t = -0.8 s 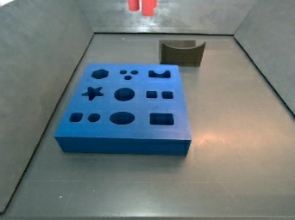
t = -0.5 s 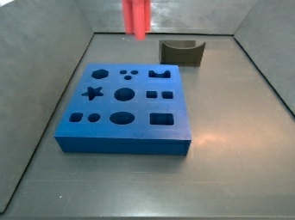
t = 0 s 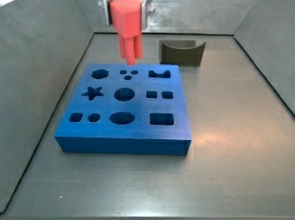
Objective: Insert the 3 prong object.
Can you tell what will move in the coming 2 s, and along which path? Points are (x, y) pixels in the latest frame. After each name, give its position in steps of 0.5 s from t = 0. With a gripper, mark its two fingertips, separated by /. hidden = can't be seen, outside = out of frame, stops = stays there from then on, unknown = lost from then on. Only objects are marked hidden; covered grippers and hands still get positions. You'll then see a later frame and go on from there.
red three-prong peg: (128, 28) (133, 53) (133, 51) (131, 51) (129, 51)
robot gripper: (109, 25)/(144, 29) (118, 49)/(146, 54) (117, 46)/(145, 51) (115, 46)/(143, 51) (114, 46)/(142, 51)

